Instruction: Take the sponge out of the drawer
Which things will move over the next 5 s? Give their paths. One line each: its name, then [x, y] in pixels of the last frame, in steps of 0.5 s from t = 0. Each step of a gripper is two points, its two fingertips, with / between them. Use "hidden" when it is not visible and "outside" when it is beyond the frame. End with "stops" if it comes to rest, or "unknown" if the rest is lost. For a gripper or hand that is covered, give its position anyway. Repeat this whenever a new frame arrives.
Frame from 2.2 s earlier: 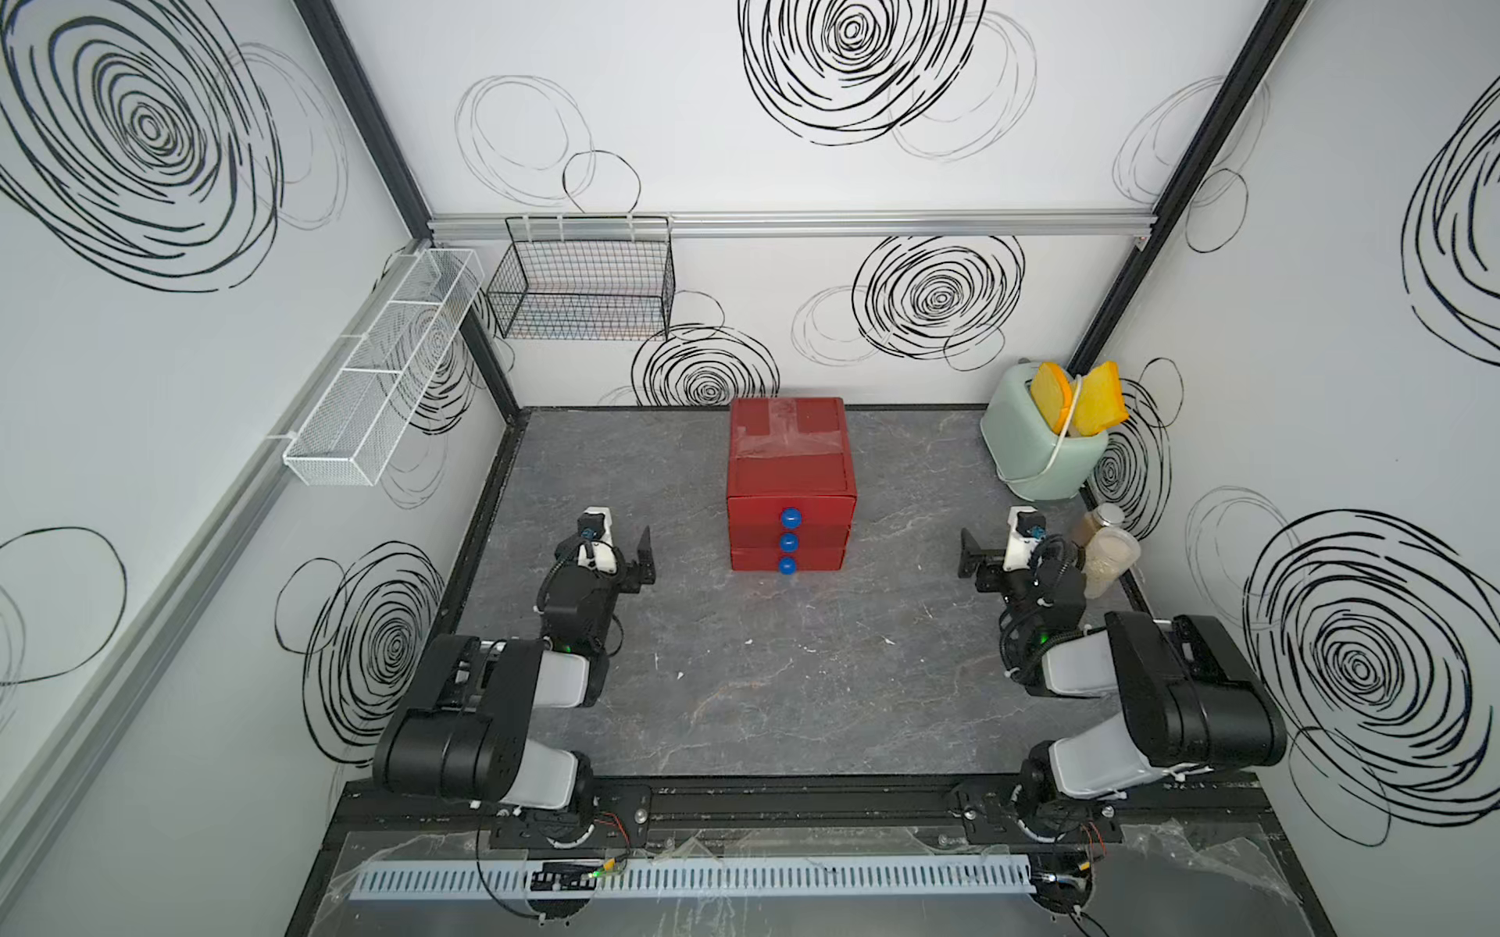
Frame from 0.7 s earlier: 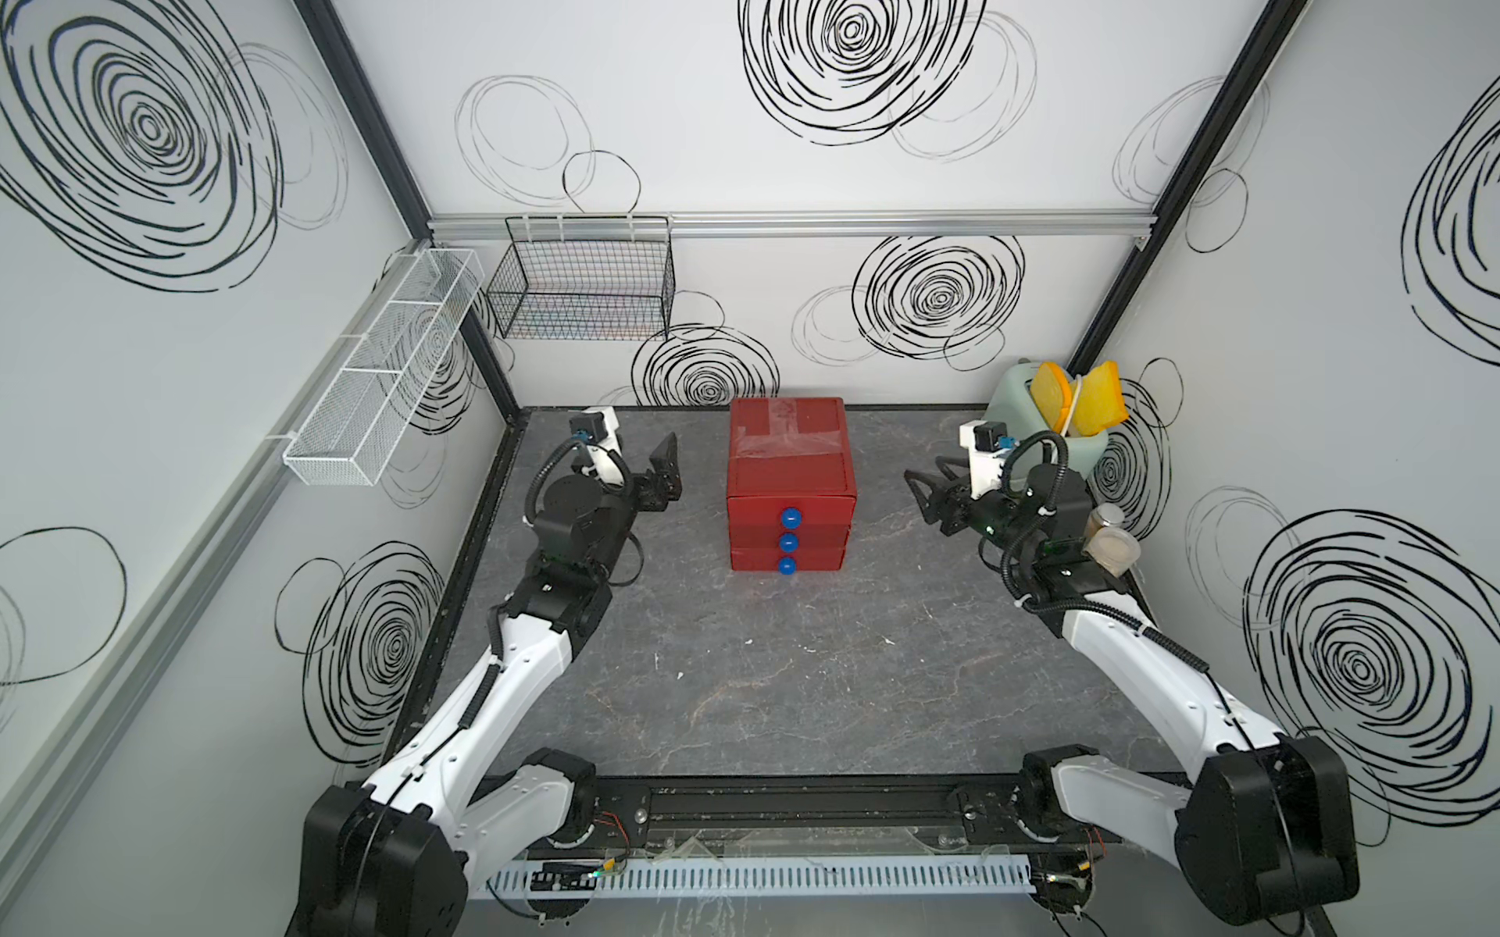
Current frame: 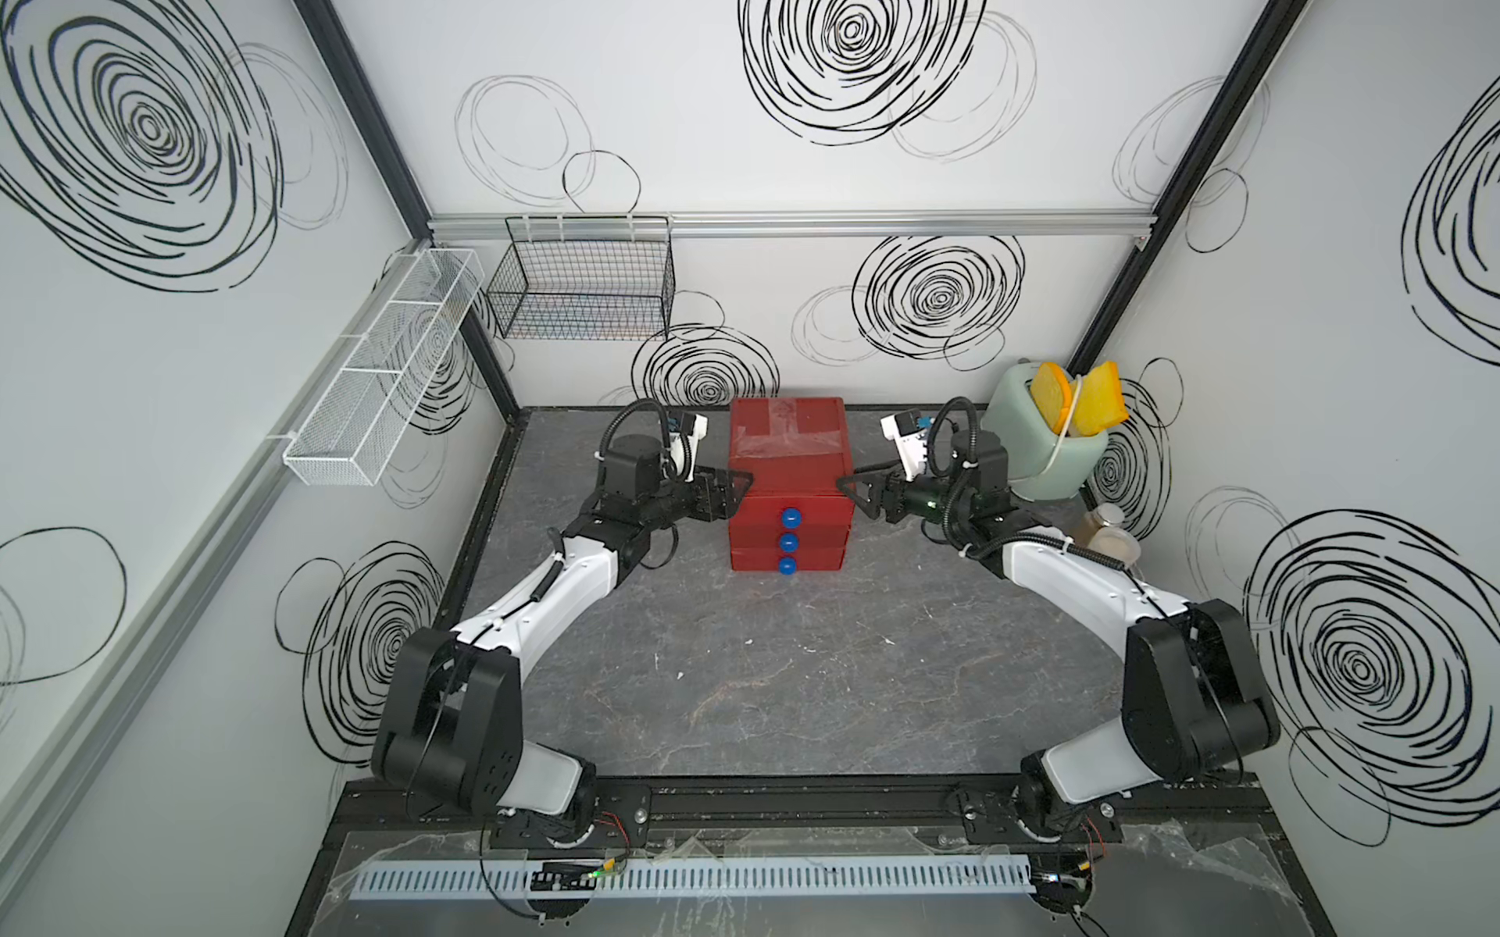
left gripper: [752, 478]/[738, 485] [758, 454]/[746, 465] [757, 430]/[745, 443] [753, 478]/[736, 482] [752, 550]/[728, 541] [759, 536]/[736, 527] [767, 523]/[744, 513] [766, 521]/[745, 511] [764, 535]/[741, 522] [763, 541]/[740, 528] [767, 519]/[746, 507]
right gripper: [837, 483]/[855, 473] [814, 500]/[833, 490] [823, 471]/[843, 461] [827, 442]/[846, 434] [818, 438]/[834, 431] stops

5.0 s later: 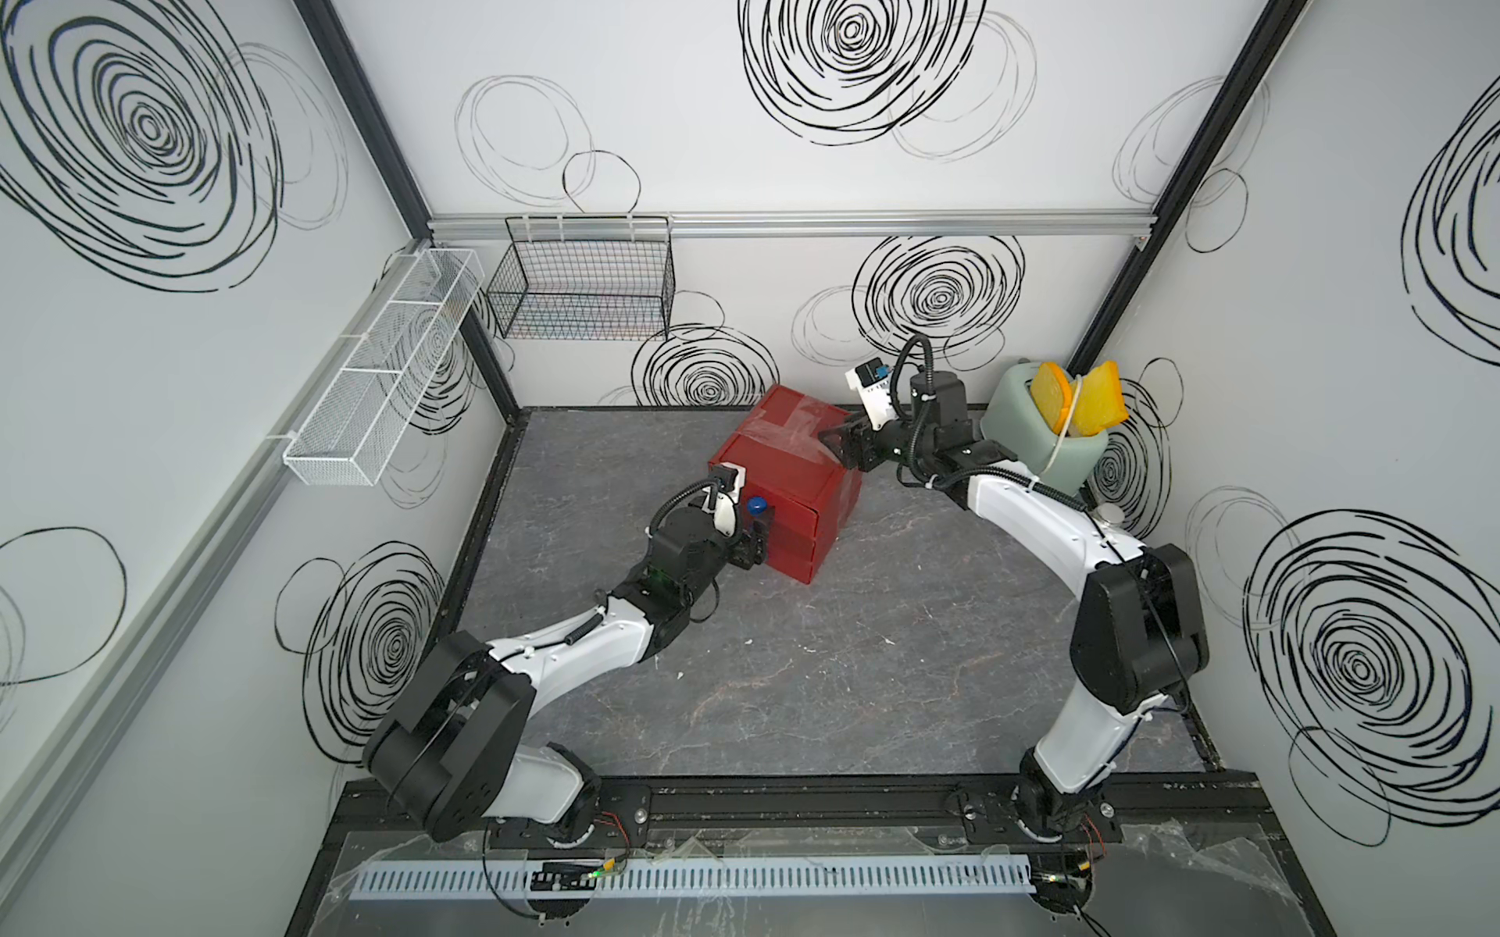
red top drawer with blue knob: [785, 464] [785, 464] [783, 464] [761, 490] stops
left gripper: [766, 520]/[745, 508] [768, 508]/[748, 499] [764, 508]/[748, 499] [736, 543]/[717, 534] [725, 555]/[705, 546] [725, 563]/[700, 552] [720, 577]/[689, 567] [708, 593]/[675, 586] stops
right gripper: [818, 436]/[834, 429] [818, 436]/[835, 429] [820, 436]/[837, 429] [822, 434]/[837, 426] [824, 430]/[838, 425] [798, 421]/[814, 415] [751, 441]/[771, 429] [726, 504]/[749, 483] stops

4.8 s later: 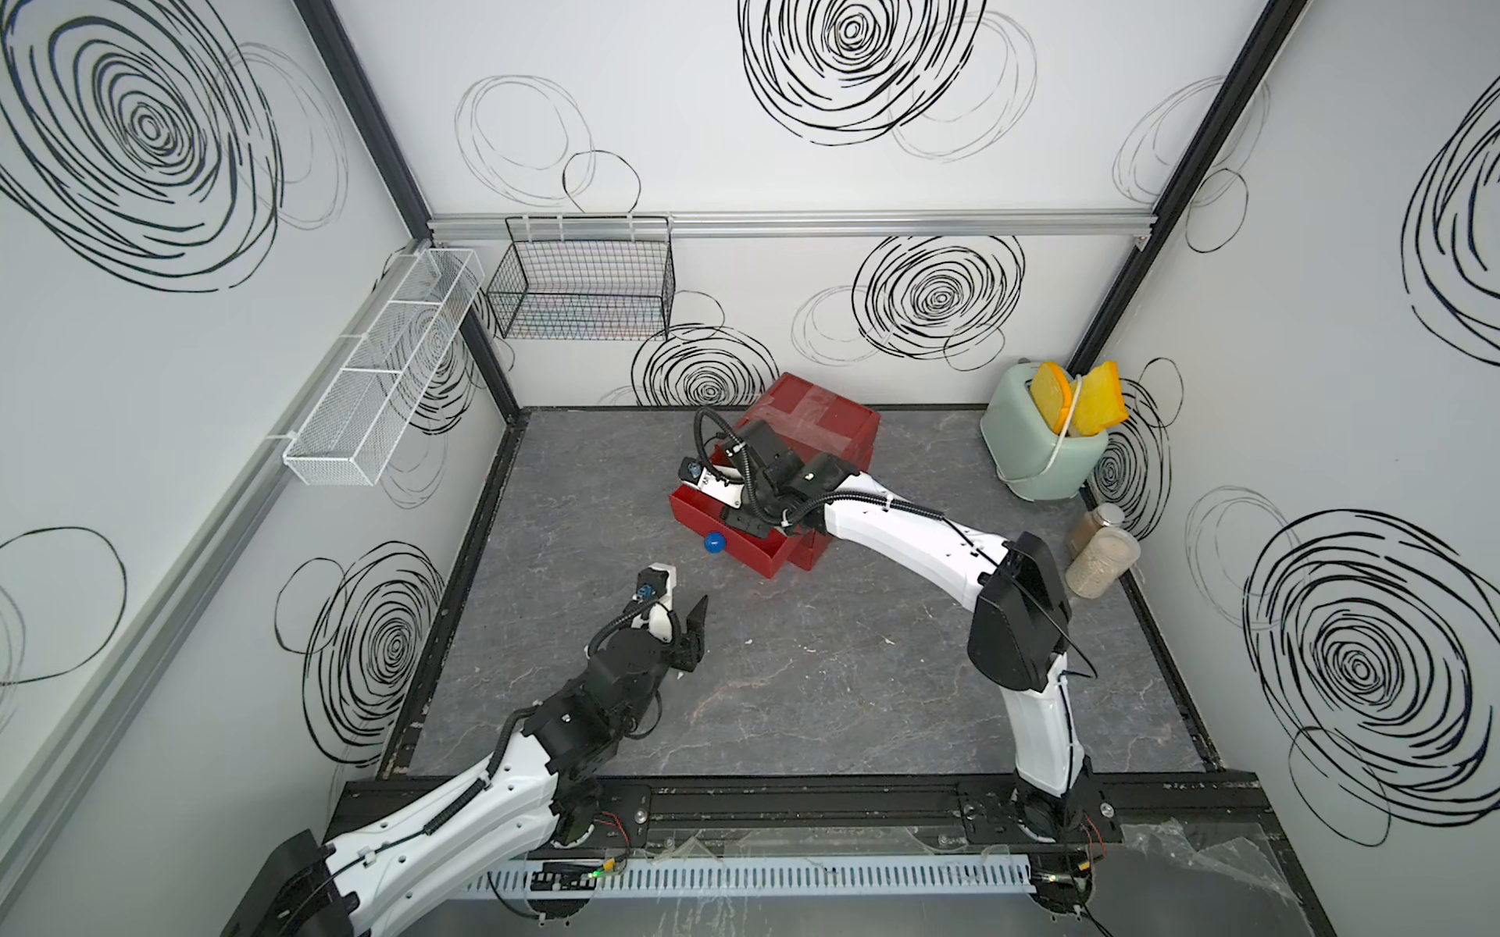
yellow sponge with dark green pad: hidden [743, 487] [743, 473] [783, 452] [921, 445] [938, 510] [945, 536] [945, 536] hidden hidden hidden
right gripper: [734, 506]/[755, 478] [736, 501]/[755, 476] [731, 478]/[750, 459] [769, 452]/[785, 433] [912, 461]/[921, 440] [920, 523]/[923, 499] [897, 522]/[899, 493] [809, 483]/[823, 465] [760, 531]/[784, 504] [767, 530]/[791, 501] [771, 525]/[792, 497]

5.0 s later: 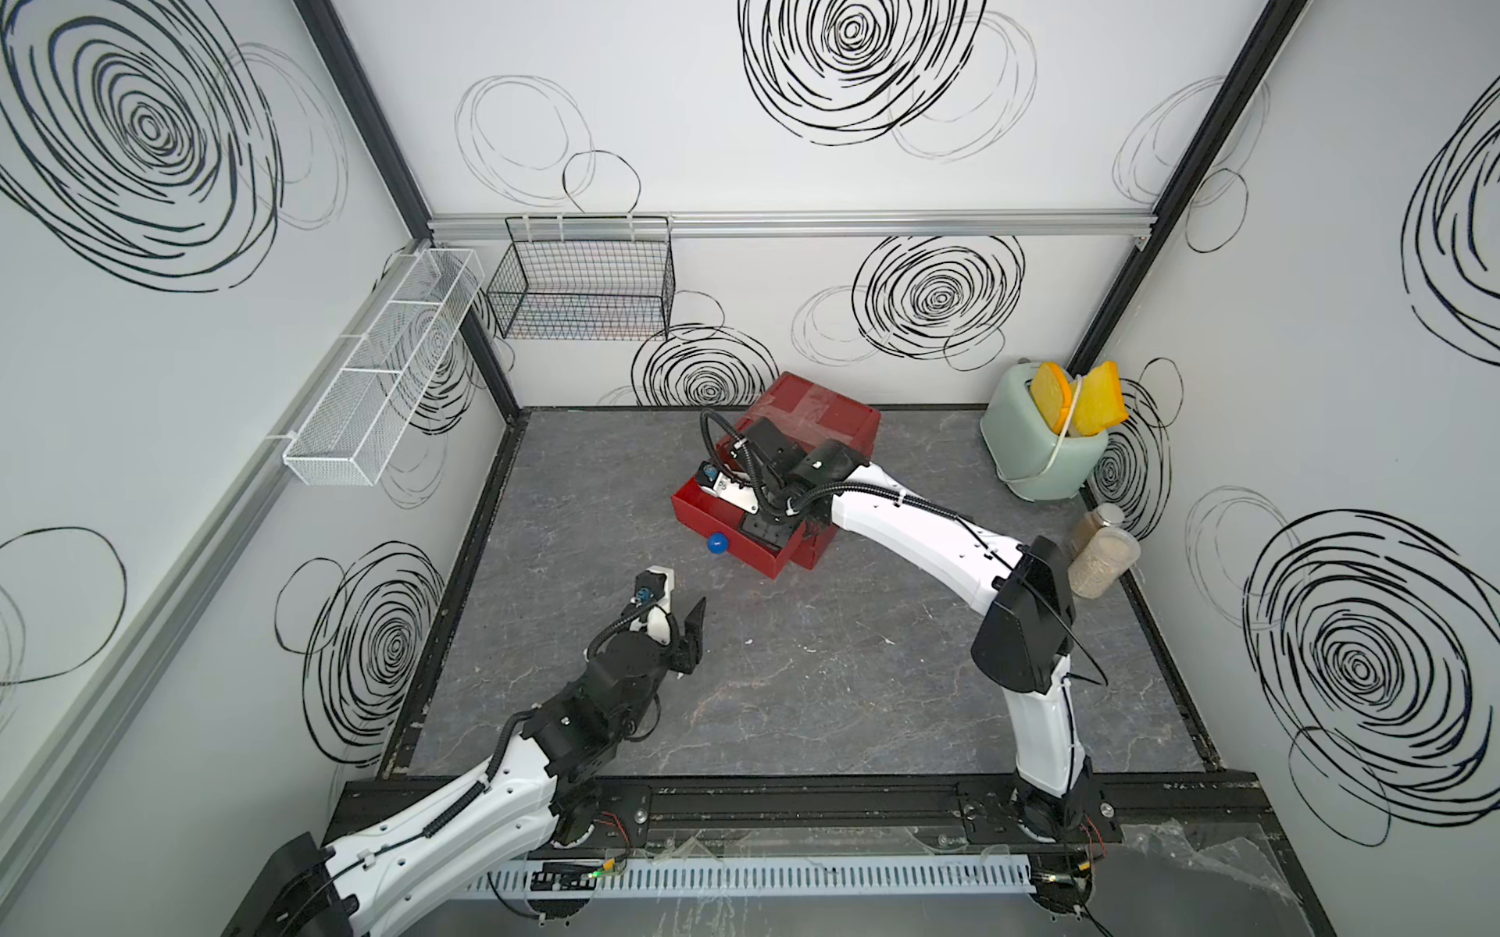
green sponge with emerald pad: hidden hidden [786, 485] [813, 450] [912, 463] [948, 484] [947, 500] [940, 511] stops
left gripper: [703, 597]/[673, 590] [703, 597]/[673, 590] [703, 597]/[673, 590] [703, 597]/[673, 590] [703, 597]/[673, 590] [704, 598]/[674, 590] [704, 599]/[674, 590] [703, 597]/[673, 590] [702, 598]/[674, 590] [702, 596]/[680, 587] [711, 571]/[697, 564]
right gripper: [771, 525]/[792, 497] [769, 516]/[787, 492] [772, 496]/[791, 473] [799, 452]/[816, 433] [896, 467]/[904, 447] [933, 488]/[936, 467] [928, 504]/[929, 482] [920, 517]/[920, 494] [920, 505]/[920, 483] [912, 498]/[912, 473] [893, 455]/[894, 440]

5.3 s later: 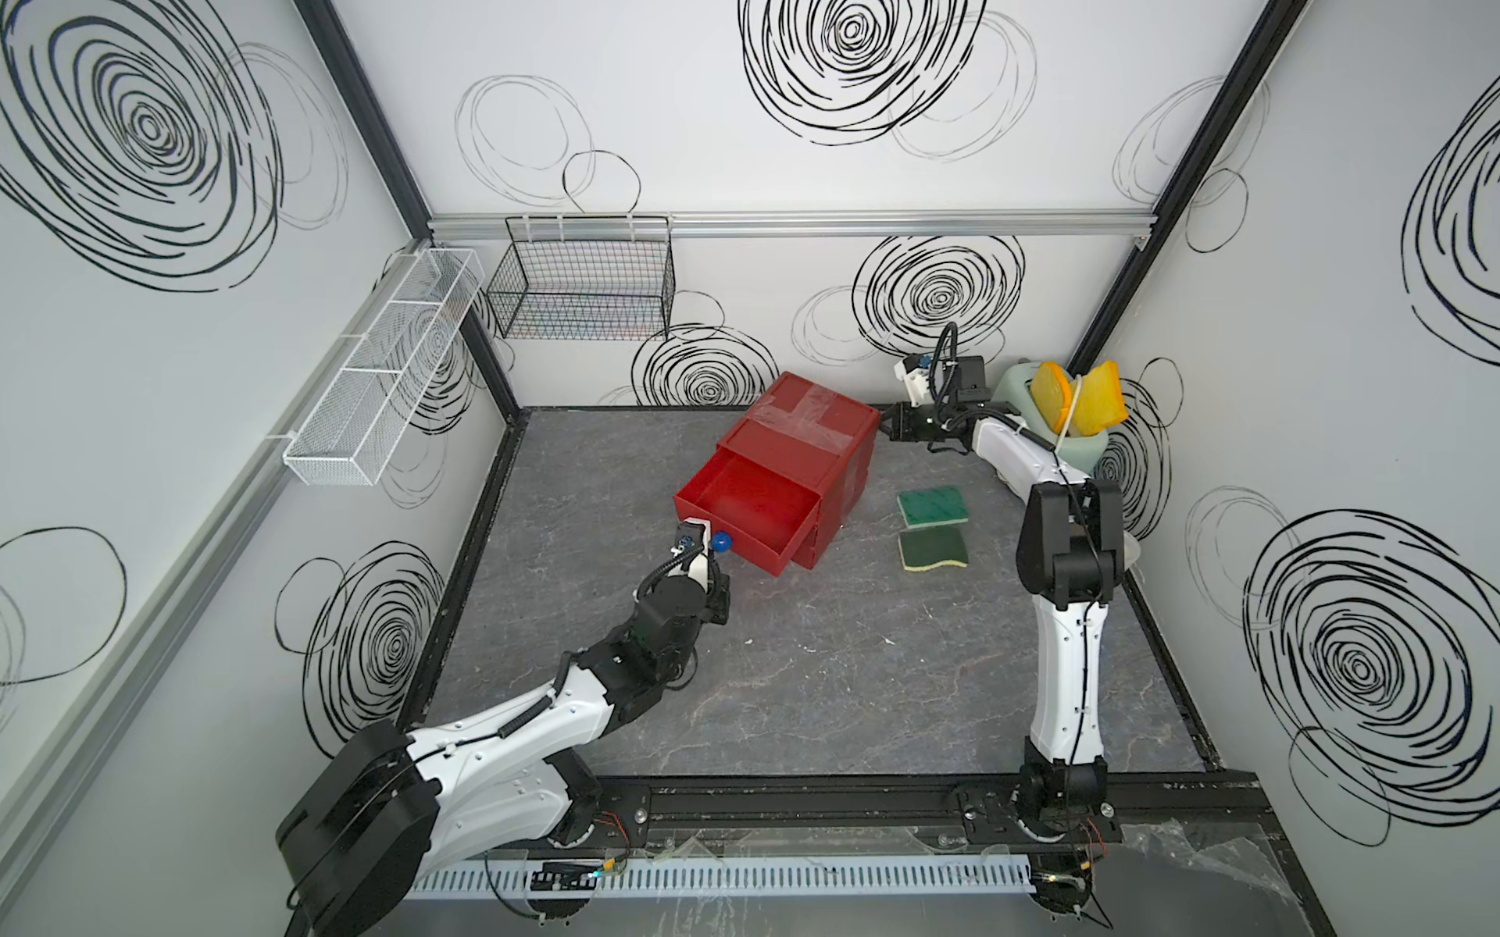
red top drawer with blue knob: [757, 494] [775, 469] [787, 456] stops
red middle drawer with blue knob: hidden [790, 478] [790, 478] [790, 478] [790, 478] [790, 478] [790, 478] [790, 478] [790, 478] [788, 478] [771, 503]
left gripper: [717, 555]/[708, 550] [750, 517]/[740, 512] [765, 501]/[755, 496] [768, 498]/[759, 494] [742, 539]/[726, 533] [752, 543]/[730, 530] [765, 527]/[742, 514] [767, 520]/[745, 508] [765, 520]/[747, 508] [761, 520]/[746, 508] [745, 548]/[730, 538]
right gripper: [881, 429]/[884, 419] [872, 440]/[874, 431] [872, 443]/[874, 434] [875, 439]/[878, 431] [841, 417]/[849, 410] [809, 429]/[818, 422] stops

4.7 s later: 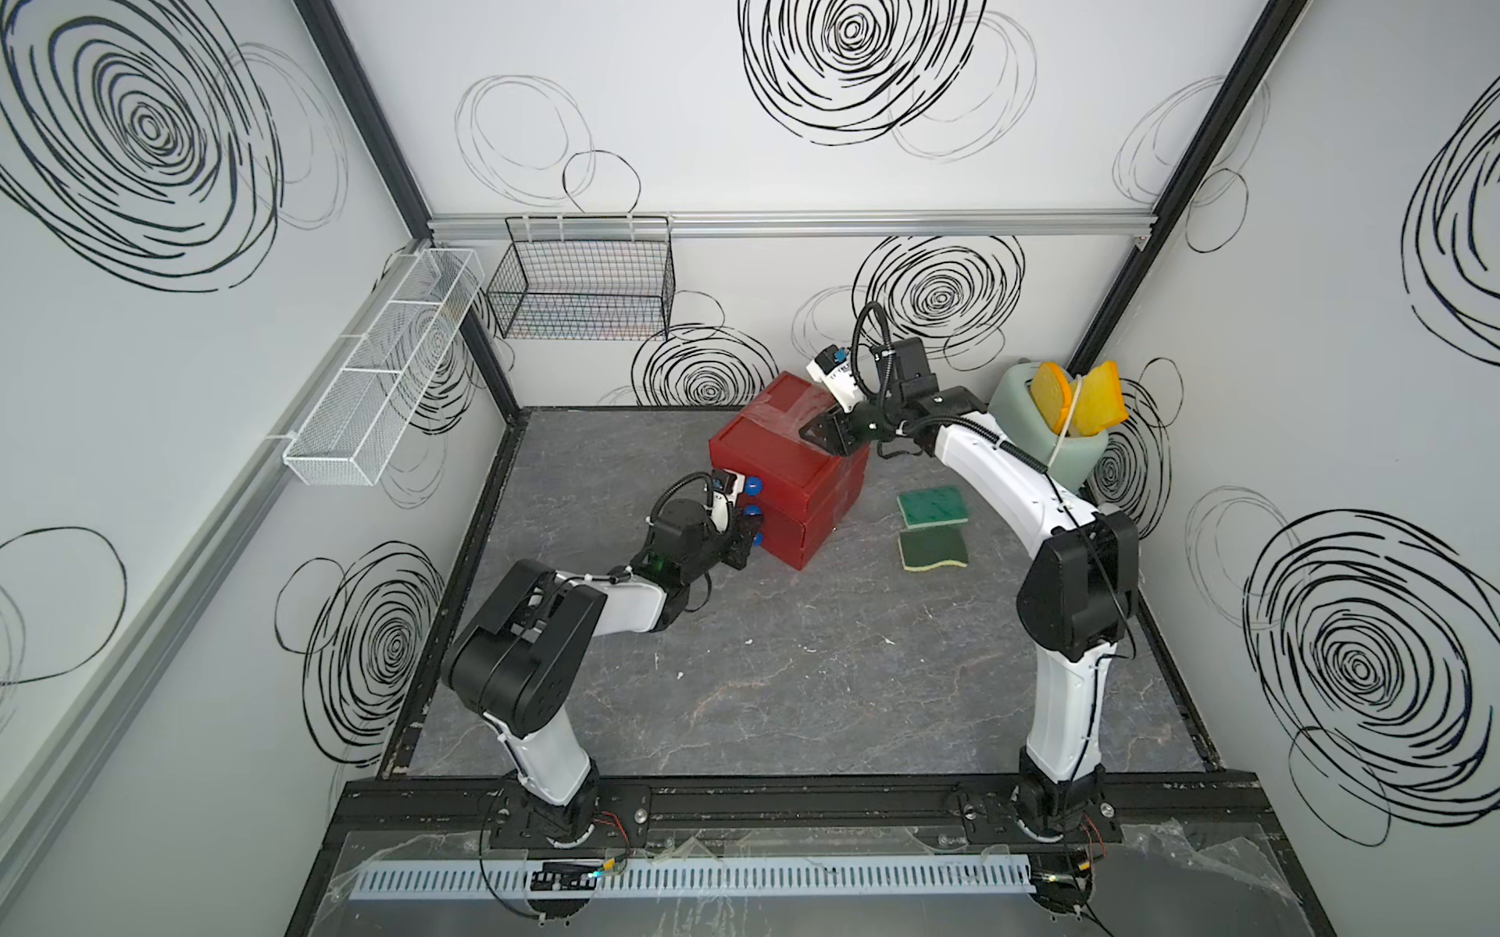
red middle drawer with blue knob: [787, 478] [759, 520] stops
left gripper: [759, 520]/[745, 508] [736, 567]/[720, 558] [734, 581]/[715, 569] [741, 592]/[707, 577] [711, 585]/[674, 575] [663, 560]/[628, 567] stops
right gripper: [799, 433]/[809, 426] [806, 431]/[816, 424] [806, 431]/[816, 424] [812, 413]/[823, 406] [784, 408]/[801, 395] [755, 532]/[780, 511] [763, 550]/[789, 524] [772, 552]/[797, 524] [776, 548]/[797, 522] [775, 541]/[794, 518] [767, 524]/[786, 503]

